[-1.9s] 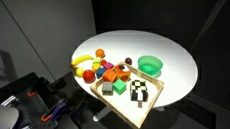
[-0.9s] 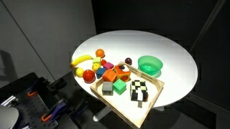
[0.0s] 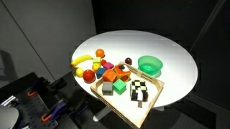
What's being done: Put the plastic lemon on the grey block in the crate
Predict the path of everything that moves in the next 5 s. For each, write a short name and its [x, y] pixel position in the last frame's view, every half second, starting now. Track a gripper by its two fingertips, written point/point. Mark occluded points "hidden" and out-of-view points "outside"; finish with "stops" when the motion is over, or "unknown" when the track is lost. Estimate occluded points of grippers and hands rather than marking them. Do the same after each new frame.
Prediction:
gripper: outside outside outside outside outside outside outside outside [14, 5]/[11, 7] [26, 22]/[21, 20] [28, 26]/[23, 23]

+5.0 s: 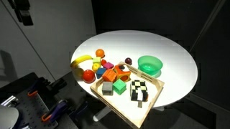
gripper: [28, 26]/[23, 23] [28, 27]/[24, 24] [37, 41]/[32, 37] [55, 53]/[48, 48] [64, 58]/[58, 53] [68, 58]/[62, 52] [71, 57]/[64, 51] [71, 57]/[64, 52] [71, 57]/[64, 52] [71, 58]/[65, 53] [78, 61]/[70, 55]

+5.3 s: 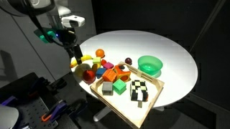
gripper: [79, 64]/[72, 58] [78, 71]/[69, 65] [78, 71]/[67, 67] [78, 71]/[66, 68] [79, 71]/[66, 69] [82, 69]/[70, 67] [84, 68]/[71, 65] [82, 66]/[70, 64] [82, 65]/[69, 64] [83, 67]/[71, 65] [84, 68]/[72, 67]

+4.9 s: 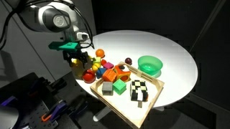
yellow plastic lemon: [79, 72] [79, 72] [79, 72] [79, 72] [79, 72] [79, 72] [79, 72] [79, 72] [79, 69] [79, 64] [81, 62]
gripper: [84, 68]/[72, 67] [85, 69]/[72, 68] [85, 69]/[72, 68] [84, 70]/[72, 68] [84, 71]/[71, 69] [85, 71]/[73, 69] [82, 72]/[74, 71] [82, 72]/[74, 71] [83, 68]/[75, 68] [84, 62]/[76, 62] [85, 61]/[77, 61]

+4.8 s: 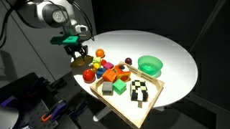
yellow plastic lemon: [80, 61] [82, 63] [84, 66] [88, 68] [90, 66] [93, 67] [96, 72] [97, 77] [98, 80] [103, 81] [108, 83]
gripper: [84, 61]/[76, 61] [86, 63]/[78, 62] [88, 66]/[80, 64] [92, 69]/[84, 67] [95, 67]/[87, 64] [97, 67]/[89, 64] [100, 73]/[92, 69] [102, 78]/[94, 73] [102, 82]/[95, 76] [108, 80]/[101, 74] [110, 79]/[99, 71]

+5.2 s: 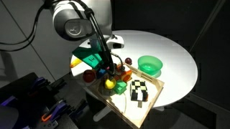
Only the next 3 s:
gripper: [110, 79]/[99, 71] [110, 79]/[99, 71] [110, 79]/[99, 71] [110, 79]/[99, 71] [110, 79]/[99, 71] [112, 74]/[100, 67] [115, 61]/[102, 55]

